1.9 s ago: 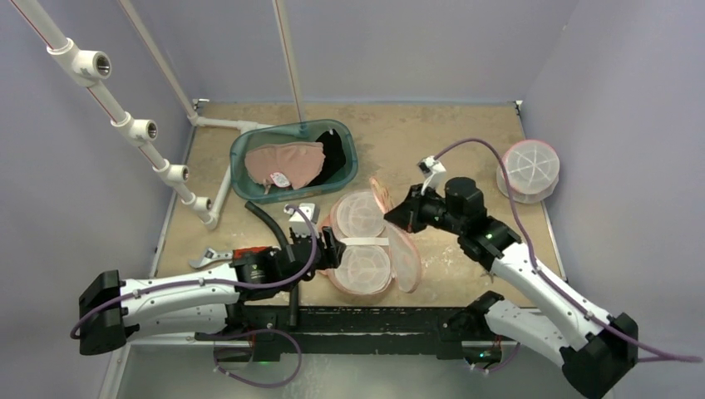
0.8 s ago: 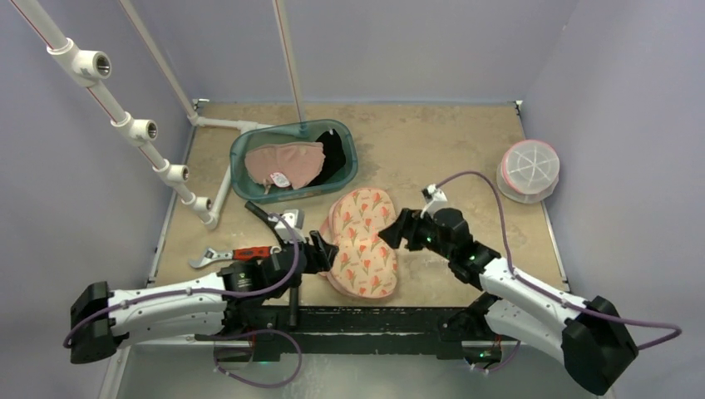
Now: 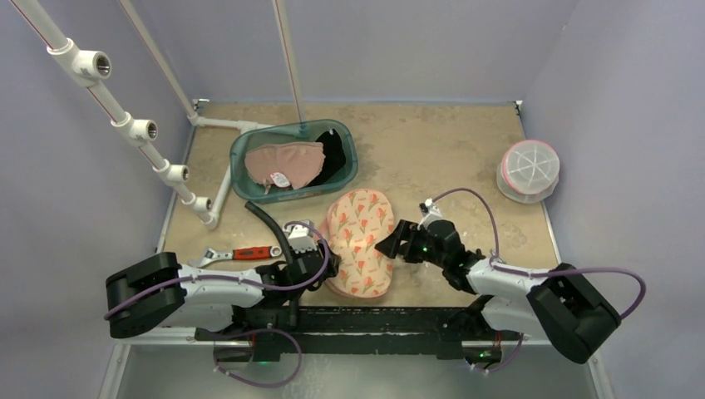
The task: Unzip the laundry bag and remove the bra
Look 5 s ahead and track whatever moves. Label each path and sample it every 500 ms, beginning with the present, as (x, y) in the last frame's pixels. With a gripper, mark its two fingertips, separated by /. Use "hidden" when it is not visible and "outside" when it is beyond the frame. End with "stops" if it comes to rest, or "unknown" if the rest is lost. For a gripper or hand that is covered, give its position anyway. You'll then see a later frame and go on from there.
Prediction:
peach floral-print laundry bag: (358, 244) (358, 245) (384, 216) (405, 165) (406, 139) stops
robot's left gripper: (324, 259)/(339, 257) (325, 259)/(339, 257) (311, 257)/(326, 255) (311, 251)/(327, 250) (314, 260)/(329, 258) (317, 261)/(332, 259) (320, 261)/(335, 259) (320, 261)/(335, 259) (320, 253)/(345, 253) (326, 253)/(350, 253) (326, 257)/(351, 256)
robot's right gripper: (376, 246)/(394, 248) (375, 250)/(377, 250) (397, 206)/(397, 206) (421, 114)/(421, 114) (419, 156)/(419, 156) (414, 153)/(426, 164) (388, 154)/(398, 163) (414, 136)/(423, 143) (448, 128)/(466, 142) (497, 154)/(520, 169) (504, 166)/(514, 170)

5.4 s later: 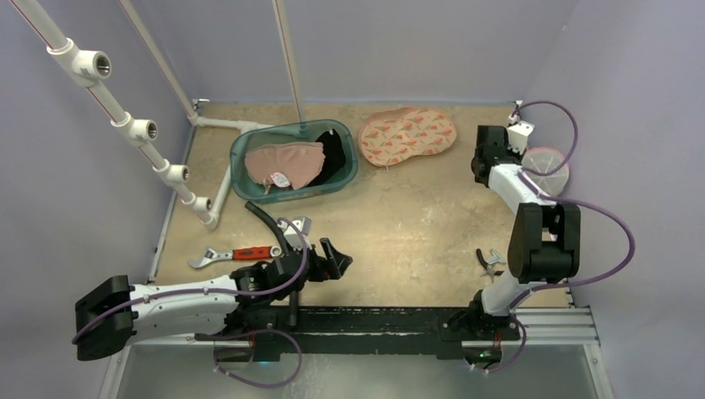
round white mesh laundry bag with pink trim: (541, 173) (438, 168) (395, 205) (370, 232) (374, 234) (376, 235) (377, 236) stops
robot's left gripper: (327, 258)/(350, 258) (324, 255)/(348, 255) (320, 233)/(346, 232) (324, 235)/(350, 233) (331, 236)/(357, 237) (328, 239)/(354, 242) (327, 247)/(351, 251) (340, 239)/(358, 243) (345, 246)/(357, 246) (354, 256)/(363, 252) (359, 250)/(368, 247)
robot's right gripper: (515, 172)/(515, 172) (459, 149)/(459, 149) (388, 219)/(388, 219) (363, 229)/(383, 220) (403, 218)/(422, 221) (392, 240)/(401, 240) (390, 234)/(390, 234) (389, 235)/(389, 235) (391, 238)/(391, 238) stops

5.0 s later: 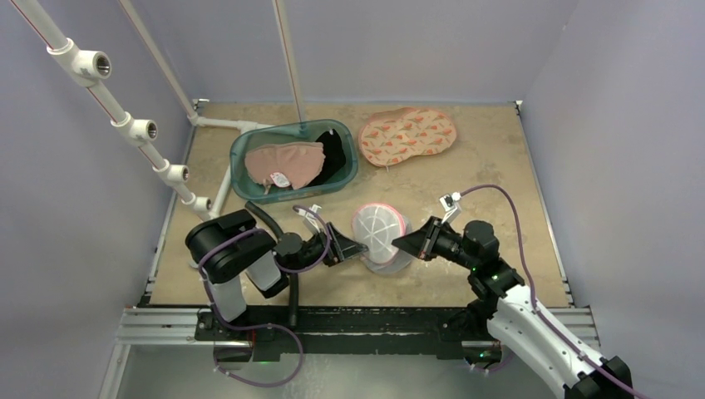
round white mesh laundry bag with pink trim: (382, 238) (385, 237) (386, 236) (389, 239) (392, 242) (391, 242) (393, 241) (389, 238) (363, 230) (344, 225) (342, 227)
robot's left gripper: (359, 250)/(367, 247) (366, 245)/(370, 244) (362, 236)/(362, 236) (349, 216)/(357, 217) (349, 236)/(368, 246) (364, 253)/(376, 260) (370, 255)/(379, 259) (378, 250)/(378, 251) (362, 224)/(362, 224) (348, 214)/(349, 214) (344, 213)/(344, 212)
robot's right gripper: (393, 241)/(393, 241) (394, 241)/(394, 241) (397, 231)/(408, 229) (407, 224)/(420, 221) (406, 235)/(420, 234) (405, 237)/(418, 235) (404, 240)/(416, 239) (402, 241)/(414, 239) (406, 204)/(419, 198) (381, 228)/(393, 219) (368, 234)/(377, 226)

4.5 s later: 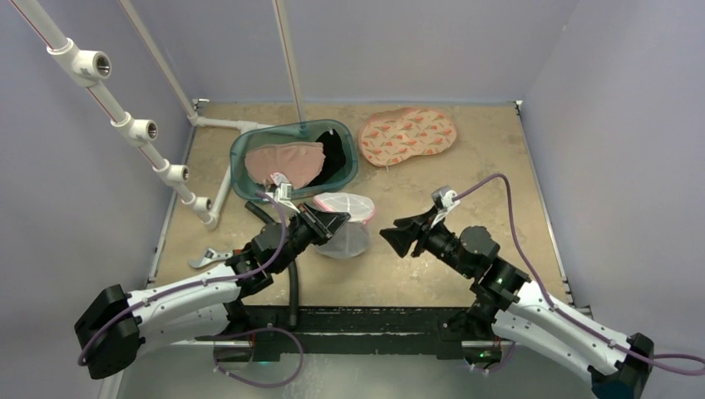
round white mesh laundry bag with pink trim: (344, 225) (342, 227) (341, 228) (342, 228) (344, 230) (345, 230) (345, 230) (345, 230) (344, 229) (358, 231) (365, 227)
robot's left gripper: (348, 214)/(348, 214) (344, 213)/(344, 212) (342, 214)/(342, 213) (343, 214)/(343, 213) (344, 215)/(344, 215) (345, 216)/(345, 216) (345, 216)/(345, 216) (345, 216)/(345, 215) (344, 216)/(344, 216) (358, 224)/(359, 224) (371, 212)/(376, 213)
robot's right gripper: (381, 229)/(393, 220) (368, 234)/(376, 226) (361, 238)/(368, 228) (357, 238)/(363, 229) (356, 236)/(362, 227) (357, 234)/(361, 228) (358, 232)/(360, 229) (359, 231)/(359, 231) (368, 225)/(368, 225) (390, 224)/(390, 224) (403, 224)/(403, 224)

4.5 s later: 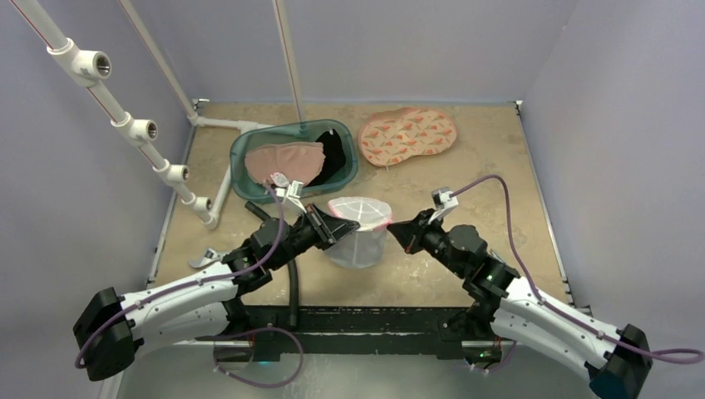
round white mesh laundry bag with pink trim: (358, 231) (365, 227) (373, 222) (379, 218) (379, 218) (377, 218) (370, 217) (375, 207) (381, 209) (384, 215) (384, 215)
robot's left gripper: (358, 224)/(358, 224) (372, 212)/(376, 212) (358, 241)/(369, 238) (369, 233)/(383, 224) (371, 235)/(384, 226) (375, 226)/(379, 223) (366, 212)/(367, 211) (369, 214)/(370, 214) (367, 210)/(374, 212) (352, 235)/(366, 231) (375, 235)/(389, 224)
robot's right gripper: (389, 224)/(389, 224) (404, 224)/(404, 224) (398, 233)/(398, 233) (394, 236)/(394, 236) (391, 236)/(391, 236) (390, 237)/(390, 237) (393, 232)/(393, 232) (400, 228)/(400, 228) (396, 232)/(396, 232) (391, 235)/(391, 235) (391, 235)/(391, 235)

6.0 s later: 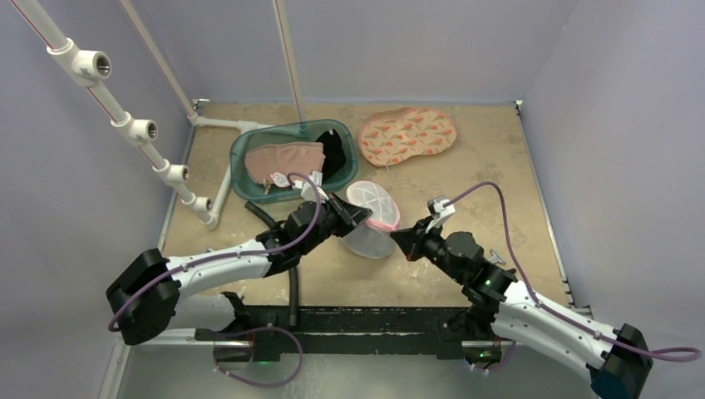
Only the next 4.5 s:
round white mesh laundry bag with pink trim: (370, 219) (372, 218) (386, 202) (380, 219) (381, 218) (381, 218) (380, 218) (379, 218) (378, 218) (380, 211)
robot's left gripper: (368, 210)/(369, 210) (362, 215)/(363, 214) (371, 205)/(373, 206) (343, 231)/(358, 229) (373, 252)/(387, 243) (379, 245)/(392, 232) (377, 239)/(387, 226) (376, 225)/(376, 224) (364, 212)/(364, 211) (369, 200)/(370, 200)

